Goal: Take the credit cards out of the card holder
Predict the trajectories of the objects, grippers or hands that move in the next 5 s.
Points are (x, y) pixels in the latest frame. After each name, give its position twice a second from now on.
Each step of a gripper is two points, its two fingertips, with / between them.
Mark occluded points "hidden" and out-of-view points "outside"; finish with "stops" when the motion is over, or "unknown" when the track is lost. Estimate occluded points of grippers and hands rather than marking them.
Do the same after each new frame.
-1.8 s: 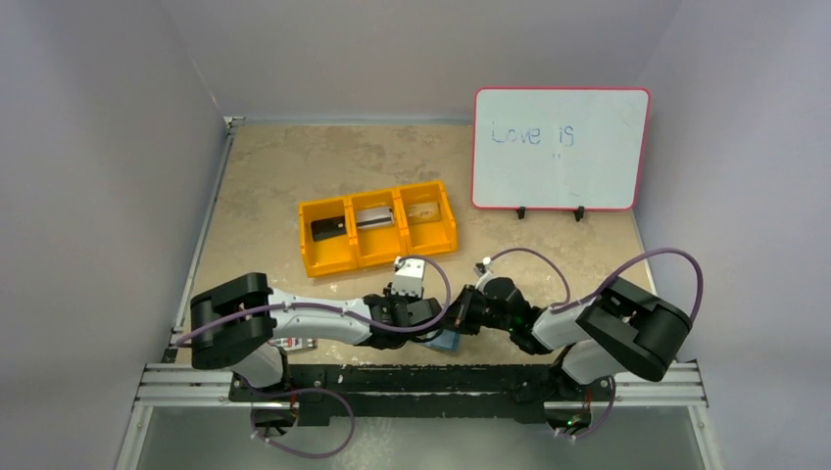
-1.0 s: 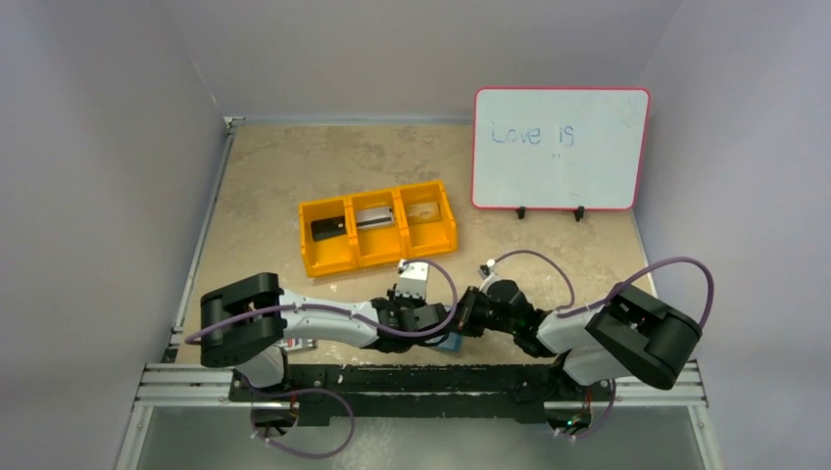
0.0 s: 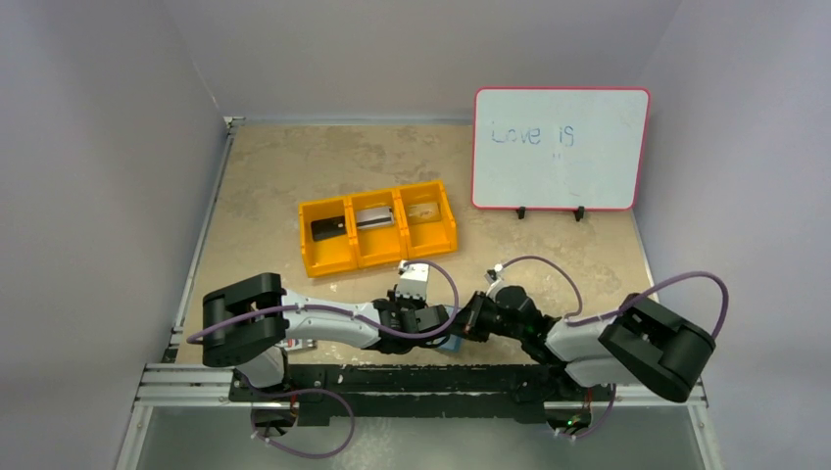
gold credit card: hidden hidden hidden hidden hidden hidden (440, 308) (436, 294) (432, 282) (426, 288) (420, 298)
robot's left gripper: (404, 311)/(410, 312) (405, 311)/(411, 312) (402, 312)/(408, 313) (388, 309)/(401, 311) (403, 314)/(415, 317) (405, 313)/(415, 316) (402, 312)/(414, 315) (378, 272)/(411, 272) (397, 279)/(422, 279) (388, 267)/(413, 271) (400, 267)/(420, 286)
robot's right gripper: (440, 326)/(440, 326) (441, 324)/(442, 325) (437, 320)/(437, 321) (437, 317)/(437, 317) (438, 318)/(438, 318) (443, 316)/(443, 316) (455, 311)/(455, 311) (457, 291)/(457, 291) (437, 280)/(437, 280) (432, 282)/(432, 282) (425, 290)/(425, 290)

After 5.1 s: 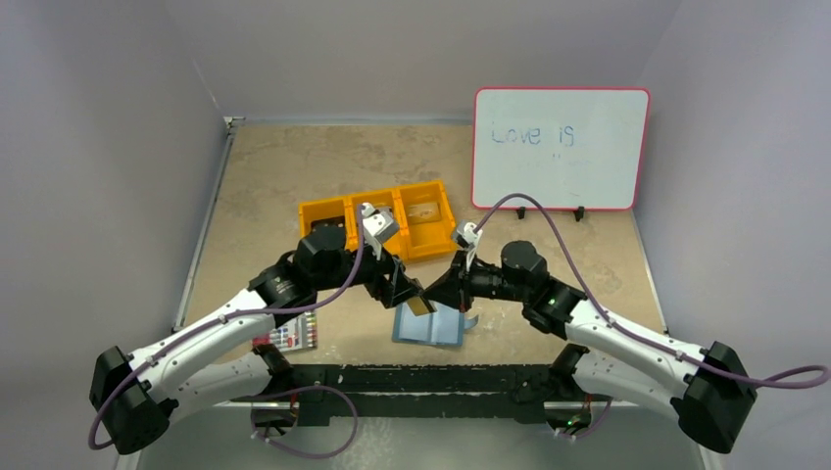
robot's left gripper: (406, 269)/(422, 290) (411, 294)/(419, 311) (408, 307)/(409, 308) (408, 302)/(409, 303) (409, 299)/(409, 301) (407, 298)/(407, 299) (405, 299)/(405, 301) (402, 296)/(404, 301) (352, 251)/(378, 265) (305, 243)/(337, 246) (300, 244)/(333, 246)
robot's right gripper: (423, 293)/(423, 293) (419, 306)/(419, 306) (418, 307)/(418, 307) (413, 303)/(418, 284) (415, 293)/(422, 265) (413, 302)/(413, 290) (411, 302)/(411, 300) (411, 302)/(411, 302) (425, 258)/(425, 258) (433, 217)/(433, 217) (421, 203)/(421, 203)

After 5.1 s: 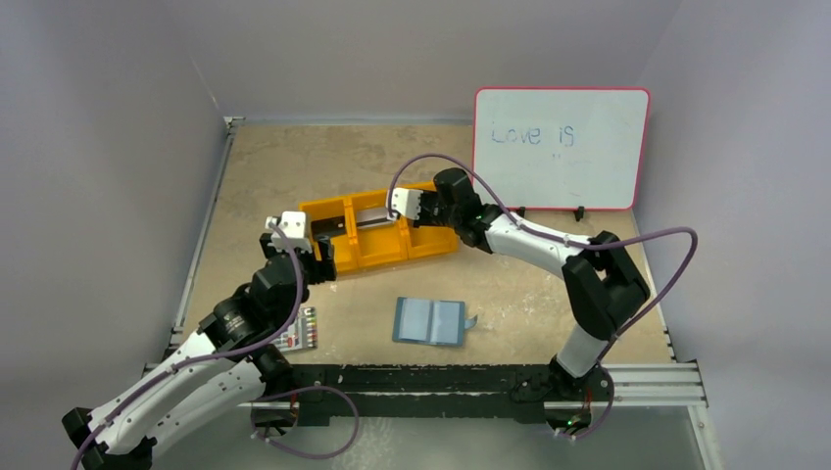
robot's left gripper: (299, 244)/(332, 245) (295, 242)/(328, 243) (294, 242)/(327, 243) (293, 242)/(326, 243) (293, 242)/(326, 242) (294, 242)/(327, 243) (300, 244)/(337, 245) (318, 256)/(352, 249) (339, 274)/(370, 266) (342, 277)/(371, 269) (333, 278)/(362, 270)
robot's right gripper: (421, 203)/(421, 203) (423, 207)/(423, 207) (421, 205)/(421, 205) (420, 205)/(420, 204) (421, 208)/(421, 201) (423, 187)/(427, 170) (430, 232)/(452, 219) (440, 271)/(462, 274) (428, 294)/(454, 295) (413, 306)/(433, 304) (406, 311)/(427, 307)

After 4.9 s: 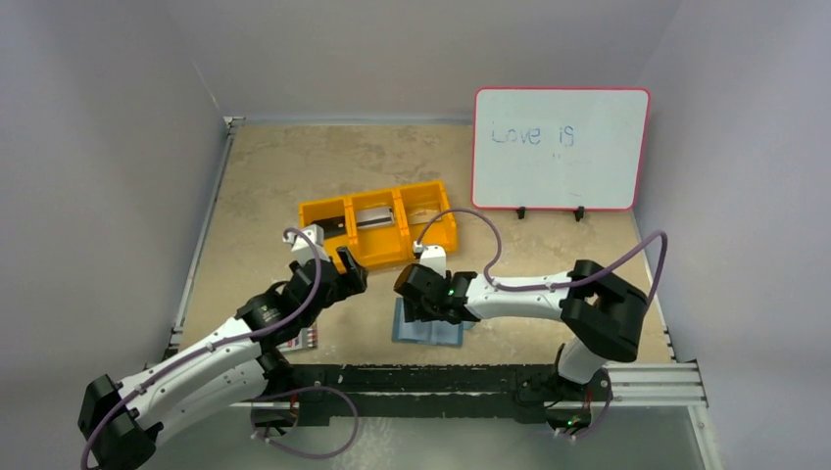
robot's left gripper: (335, 278)/(365, 270) (331, 278)/(361, 270) (352, 288)/(380, 283) (379, 291)/(403, 289) (396, 299)/(417, 295) (392, 302)/(414, 298) (393, 306)/(415, 301) (403, 304)/(424, 299) (407, 302)/(428, 296) (415, 304)/(435, 299) (416, 306)/(436, 301)
robot's right gripper: (410, 311)/(433, 308) (406, 306)/(413, 305) (410, 310)/(410, 310) (420, 305)/(420, 305) (417, 305)/(417, 305) (417, 305)/(417, 305) (417, 305)/(417, 305) (416, 305)/(416, 305) (430, 299)/(438, 301) (454, 304)/(461, 307) (454, 313)/(460, 315)

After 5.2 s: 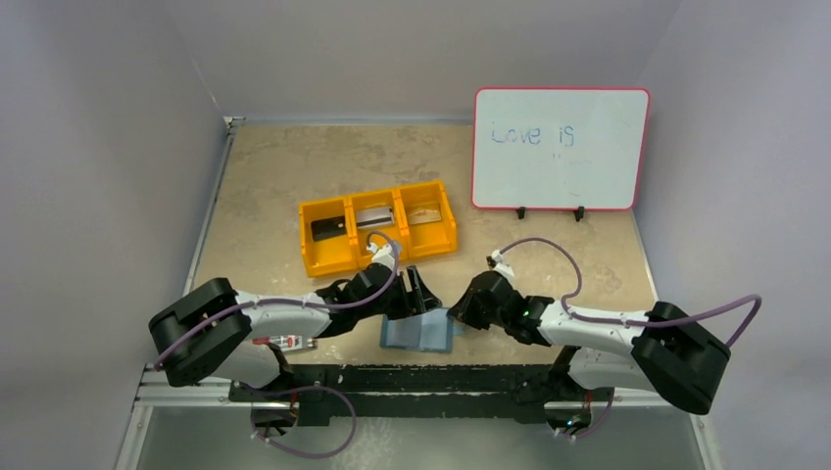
robot's left gripper: (421, 307)/(440, 303) (431, 310)/(450, 306) (395, 279)/(418, 274) (378, 297)/(401, 292) (377, 297)/(400, 291) (364, 294)/(387, 286) (349, 296)/(373, 285) (343, 296)/(366, 284) (361, 296)/(383, 286) (391, 301)/(410, 292) (396, 310)/(413, 299)
robot's right gripper: (449, 313)/(451, 314) (447, 311)/(451, 313) (443, 296)/(451, 298) (411, 305)/(422, 305) (399, 308)/(410, 308) (399, 311)/(411, 309) (391, 316)/(408, 311) (395, 309)/(399, 308) (408, 310)/(408, 310) (416, 309)/(416, 309) (416, 309)/(416, 309)

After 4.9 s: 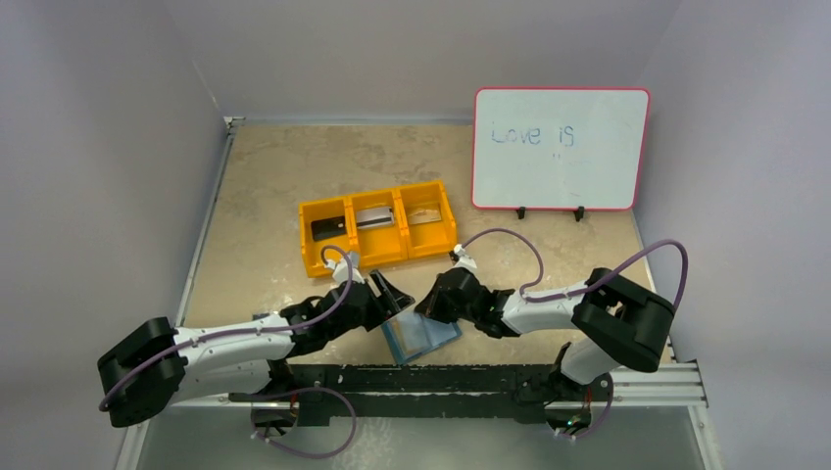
robot's left gripper: (395, 310)/(412, 299) (392, 315)/(409, 304) (400, 319)/(417, 308) (402, 320)/(419, 309) (394, 321)/(412, 310) (401, 321)/(418, 310) (410, 315)/(426, 305) (431, 312)/(448, 302) (437, 312)/(454, 303) (402, 295)/(421, 286) (391, 320)/(410, 314)
robot's right gripper: (416, 309)/(416, 309) (416, 309)/(416, 309) (416, 309)/(416, 309) (417, 309)/(417, 309) (418, 309)/(418, 309) (418, 309)/(418, 309) (427, 301)/(433, 303) (471, 301)/(477, 304) (468, 298)/(473, 300) (439, 312)/(445, 312) (420, 320)/(425, 320)

